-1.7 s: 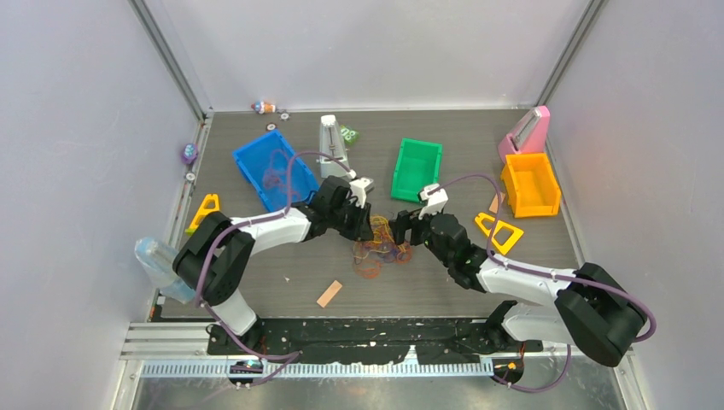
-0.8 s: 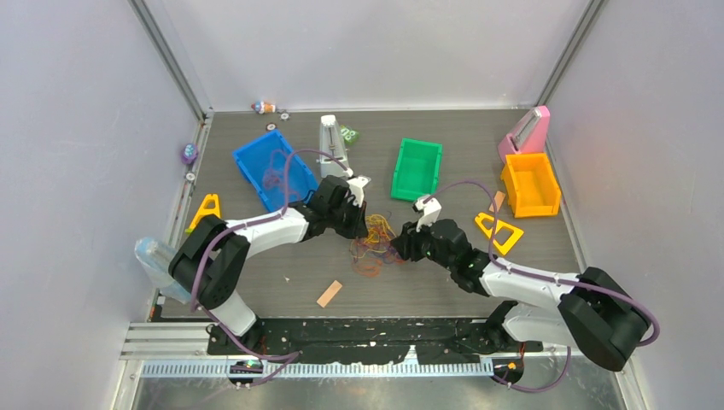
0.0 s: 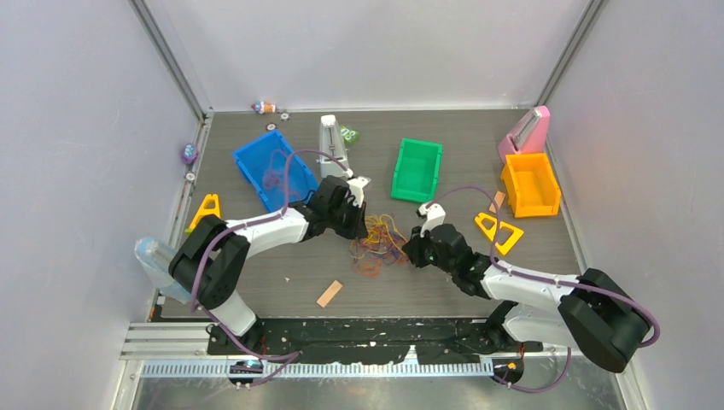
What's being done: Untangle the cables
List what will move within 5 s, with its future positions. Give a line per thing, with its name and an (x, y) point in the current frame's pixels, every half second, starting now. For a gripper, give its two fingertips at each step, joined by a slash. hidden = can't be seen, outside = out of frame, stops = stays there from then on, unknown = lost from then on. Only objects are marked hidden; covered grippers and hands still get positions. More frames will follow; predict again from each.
yellow cable: (381, 232) (385, 225) (395, 203) (418, 176) (431, 178) (403, 206) (378, 226) (386, 247) (392, 251) stops
black cable: (381, 245) (381, 242) (375, 236) (373, 235) (369, 230) (360, 228) (360, 229) (363, 230) (372, 233) stops
orange cable: (374, 254) (373, 251) (367, 245) (365, 242) (365, 237) (351, 235) (353, 236) (355, 241) (365, 243) (370, 244) (371, 243)
purple cable: (386, 249) (390, 246) (386, 239) (388, 240) (395, 236) (388, 230) (379, 232) stops
robot's left gripper: (366, 233)/(367, 234) (359, 230)/(360, 230) (347, 221)/(348, 222) (338, 225)/(339, 225) (310, 218)/(311, 218) (296, 215)/(297, 215) (316, 215)/(317, 215) (329, 215)/(330, 215) (370, 205)/(374, 206) (352, 201)/(378, 211) (345, 201)/(366, 206)
robot's right gripper: (403, 247)/(406, 246) (423, 222)/(424, 222) (436, 181)/(438, 181) (498, 91)/(500, 91) (552, 89)/(555, 89) (497, 158)/(499, 158) (420, 222)/(429, 217) (385, 235)/(410, 222) (391, 214)/(418, 203) (398, 222)/(425, 212) (371, 226)/(391, 216)

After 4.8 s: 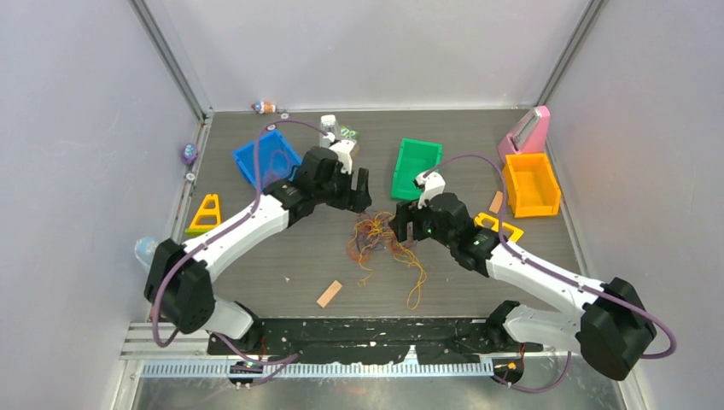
yellow cable: (393, 249) (395, 251) (397, 251) (397, 251) (398, 251) (400, 245) (407, 232) (411, 227) (388, 231) (371, 238) (397, 237)
black cable: (377, 232) (378, 231) (380, 230) (380, 230) (381, 230) (379, 226) (370, 217) (361, 209) (358, 195) (351, 170) (326, 171)
orange cable: (370, 243) (372, 243) (373, 242) (373, 242) (374, 242) (377, 239) (386, 234) (392, 231) (377, 228) (372, 227) (382, 224)
purple cable: (374, 236) (378, 235) (380, 234) (381, 234) (382, 234) (385, 233) (387, 227) (385, 221) (371, 214) (377, 213) (406, 217)
robot's left gripper: (346, 194)/(370, 201) (349, 210)/(366, 214) (358, 213)/(370, 216) (363, 212)/(373, 215) (370, 210)/(378, 213) (369, 217)/(370, 217) (319, 189)/(320, 189) (323, 177)/(324, 177) (345, 163)/(346, 163) (344, 105)/(345, 106) (211, 110)/(212, 110)
robot's right gripper: (391, 224)/(415, 215) (376, 230)/(383, 226) (394, 233)/(397, 232) (394, 233)/(397, 232) (394, 233)/(397, 232) (409, 224)/(410, 224) (463, 217)/(464, 218) (437, 216)/(467, 221) (375, 221)/(401, 205) (362, 214)/(367, 212) (425, 226)/(428, 227)

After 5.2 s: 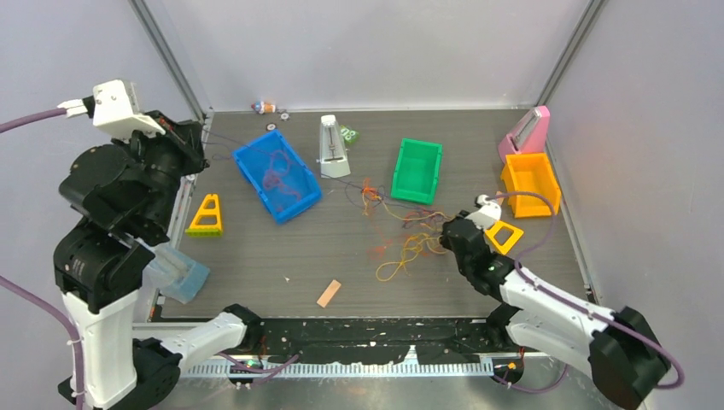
yellow cable: (409, 236) (446, 236) (449, 244) (450, 242) (450, 242) (450, 242) (450, 242) (450, 242) (450, 242) (453, 242) (461, 241)
black cable: (317, 176) (317, 204) (322, 218) (335, 228) (328, 235) (323, 245) (327, 251) (329, 254) (329, 254) (330, 251) (331, 243)
orange cable: (387, 223) (396, 243) (409, 256) (407, 257) (407, 260) (407, 262) (407, 262) (407, 262) (405, 262) (407, 260) (415, 253)
purple cable: (416, 219) (435, 224) (430, 239) (426, 241) (421, 241) (419, 241) (419, 241) (419, 241) (419, 241) (424, 239) (441, 232)
robot's left gripper: (197, 119)/(199, 118) (157, 142)/(158, 141) (208, 143)/(209, 142) (254, 162)/(255, 161) (246, 190)/(258, 187) (285, 217)/(315, 218) (322, 235)/(348, 242) (331, 246)/(355, 255) (340, 241)/(361, 256) (349, 244)/(356, 250) (336, 236)/(337, 236)
robot's right gripper: (447, 224)/(450, 226) (504, 241)/(506, 244) (485, 217)/(509, 237) (459, 197)/(490, 202) (390, 240)/(415, 226) (378, 236)/(393, 228) (379, 237)/(386, 233) (380, 237)/(383, 235) (383, 233)/(384, 233) (387, 231)/(387, 230) (416, 219)/(418, 219)

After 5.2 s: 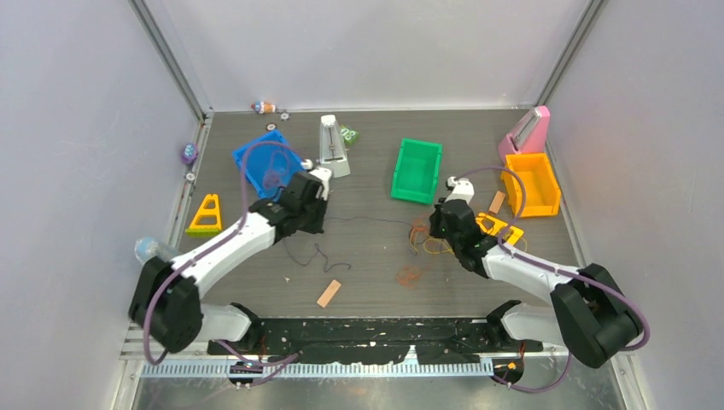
yellow cable: (464, 241) (471, 241) (462, 241) (454, 240) (446, 240) stops
black cable: (331, 240) (306, 256) (301, 260) (298, 262) (297, 263) (297, 263) (297, 263) (297, 263) (297, 263) (296, 262) (304, 253)
orange cable: (417, 251) (424, 249) (415, 249) (410, 249) (403, 249) (399, 251) (405, 251) (412, 251) stops
purple cable: (447, 230) (456, 230) (447, 230) (437, 229) (423, 229) (420, 230) (426, 229) (431, 229) stops
robot's left gripper: (322, 224)/(323, 224) (297, 221)/(298, 221) (297, 250)/(298, 250) (298, 252)/(299, 252) (298, 254)/(299, 253) (298, 253)/(299, 253) (298, 252)/(299, 252) (298, 252)/(299, 251) (298, 252)/(299, 252) (299, 254)/(300, 254) (314, 248)/(315, 248)
robot's right gripper: (431, 217)/(432, 217) (445, 215)/(453, 217) (386, 229)/(413, 220) (330, 262)/(347, 246) (316, 268)/(331, 254) (369, 240)/(376, 237) (414, 224)/(446, 221) (369, 229)/(396, 213) (326, 261)/(345, 244) (317, 265)/(324, 259) (333, 243)/(334, 242)

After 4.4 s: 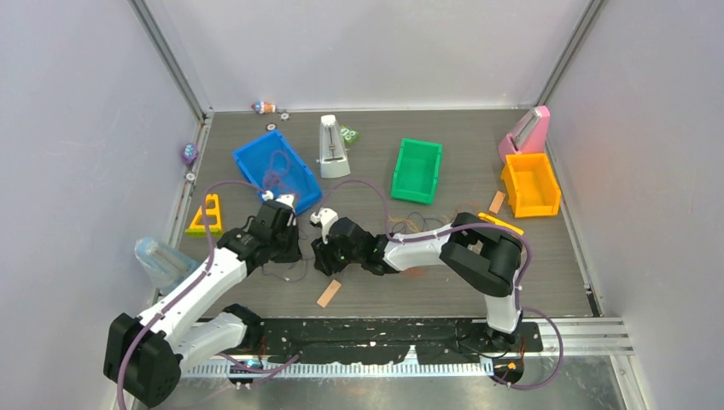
black cable: (295, 263) (299, 258) (357, 201) (418, 160) (420, 162) (420, 163) (421, 170) (414, 174) (413, 175) (421, 178) (422, 178)
robot's left gripper: (299, 254)/(300, 254) (312, 250)/(313, 250) (367, 194)/(368, 194) (420, 148)/(421, 148) (423, 160)/(423, 159) (438, 137)/(439, 137) (419, 161)/(420, 161) (400, 170)/(406, 169) (387, 154)/(401, 154) (368, 199)/(390, 204) (384, 222)/(402, 231)
robot's right gripper: (316, 266)/(325, 257) (330, 249)/(331, 248) (377, 184)/(379, 184) (425, 145)/(427, 145) (429, 161)/(431, 161) (443, 127)/(445, 127) (432, 146)/(434, 147) (422, 161)/(423, 161) (418, 170)/(420, 171) (412, 152)/(437, 153) (431, 204)/(459, 205)

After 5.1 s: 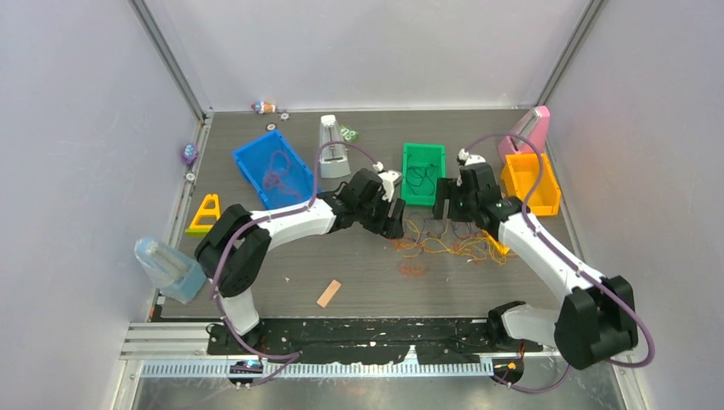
yellow cable: (446, 240) (444, 241) (425, 244) (408, 250) (397, 257) (398, 255) (400, 249) (409, 228) (418, 209) (458, 186) (446, 198)
orange cable: (421, 249) (418, 249) (395, 244) (379, 241) (373, 240) (378, 242) (384, 244) (398, 246) (401, 246) (393, 248) (373, 242)
purple cable: (432, 229) (430, 230) (401, 226) (386, 228) (387, 234) (392, 236) (397, 238) (403, 239) (405, 241) (404, 243) (390, 237)
robot's left gripper: (384, 224)/(402, 233) (393, 239)/(394, 239) (345, 224)/(346, 224) (331, 218)/(332, 218) (328, 217)/(345, 220) (359, 226)/(373, 236) (373, 233)/(386, 244) (386, 237)/(398, 251) (407, 240)/(415, 253) (410, 249)/(410, 250) (364, 232)/(365, 232)
robot's right gripper: (434, 210)/(462, 211) (467, 223)/(494, 233) (476, 241)/(480, 243) (395, 235)/(414, 239) (419, 237)/(447, 240) (426, 254)/(428, 254) (417, 216)/(419, 216) (419, 190)/(420, 190) (416, 177)/(418, 177) (505, 105)/(507, 105) (595, 118)/(598, 119)

